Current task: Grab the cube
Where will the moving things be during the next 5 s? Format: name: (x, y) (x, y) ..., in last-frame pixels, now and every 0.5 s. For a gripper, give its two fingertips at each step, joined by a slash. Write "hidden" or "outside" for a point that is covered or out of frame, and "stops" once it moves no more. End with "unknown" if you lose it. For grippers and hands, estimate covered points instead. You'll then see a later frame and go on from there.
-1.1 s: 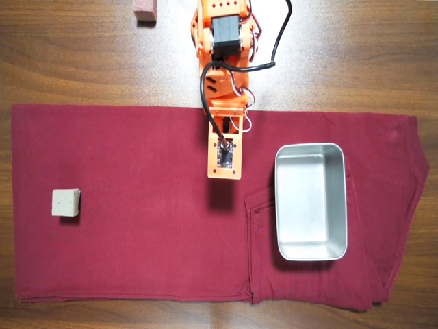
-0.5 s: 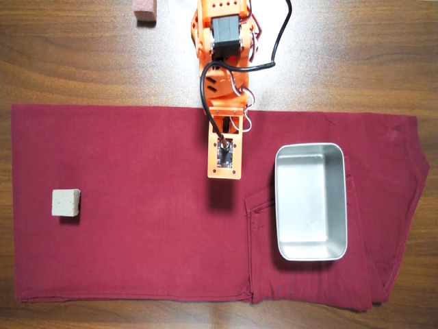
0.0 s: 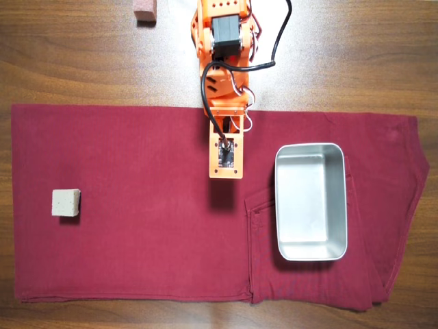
beige cube: (66, 203) (66, 203) (66, 203) (66, 203) hidden hidden hidden hidden (311, 169) stops
orange gripper: (228, 158)/(222, 158) (169, 186)/(161, 169) (111, 214)/(100, 181) (74, 226)/(64, 189) (71, 213)/(66, 191) (219, 234)/(196, 225) (338, 186)/(311, 192) (312, 198)/(286, 203) (274, 275)/(250, 278) (233, 193)/(222, 194) (221, 162)/(214, 161)

